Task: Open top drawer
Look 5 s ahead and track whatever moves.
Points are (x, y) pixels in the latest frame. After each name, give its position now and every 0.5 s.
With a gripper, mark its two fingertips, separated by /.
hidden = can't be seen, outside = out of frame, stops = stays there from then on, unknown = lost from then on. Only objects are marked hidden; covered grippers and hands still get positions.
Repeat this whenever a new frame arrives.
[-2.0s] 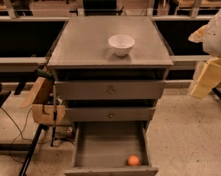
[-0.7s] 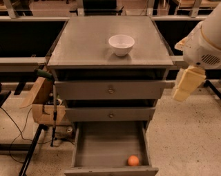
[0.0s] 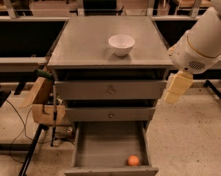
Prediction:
robot gripper with yellow fingers: (167, 102)/(168, 52) (164, 103)/(166, 53) (156, 107)/(161, 57) (155, 108)/(160, 59) (155, 109)/(159, 60) (152, 111)/(157, 64) (146, 115)/(151, 69) (144, 116)/(149, 72) (134, 117)/(140, 79) (124, 118)/(131, 85) (123, 119)/(131, 86)

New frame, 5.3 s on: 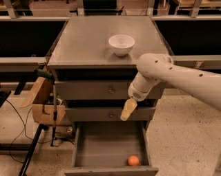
grey drawer with metal knob: (110, 85) (110, 85) (110, 85) (110, 85) (110, 85) (110, 85) (110, 86) (111, 89) (111, 91) (111, 94) (111, 96)
robot gripper with yellow fingers: (123, 119)/(131, 86) (123, 114)/(130, 81) (122, 108)/(130, 76) (122, 103)/(129, 72) (121, 103)/(128, 73) (122, 104)/(129, 75) (124, 98)/(129, 81) (126, 101)/(131, 84) (126, 111)/(133, 87) (128, 118)/(135, 91) (128, 120)/(134, 95)

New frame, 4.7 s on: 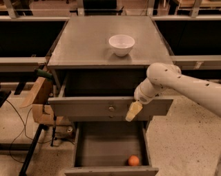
grey drawer with metal knob: (111, 94) (111, 96) (111, 97) (110, 98) (110, 99) (110, 100) (110, 101) (110, 101) (110, 101) (110, 102) (110, 103)
robot gripper with yellow fingers: (128, 120)/(135, 92) (128, 119)/(134, 96) (128, 116)/(132, 101) (129, 117)/(131, 102) (129, 119)/(132, 103) (129, 121)/(133, 106) (132, 129)/(137, 103) (137, 141)/(143, 104) (138, 138)/(143, 107) (140, 133)/(143, 110) (142, 127)/(143, 113)

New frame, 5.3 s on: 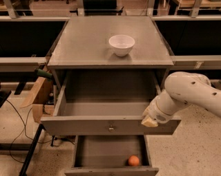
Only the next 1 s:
robot gripper with yellow fingers: (143, 124)/(143, 115) (142, 127)/(143, 114) (142, 134)/(145, 109)

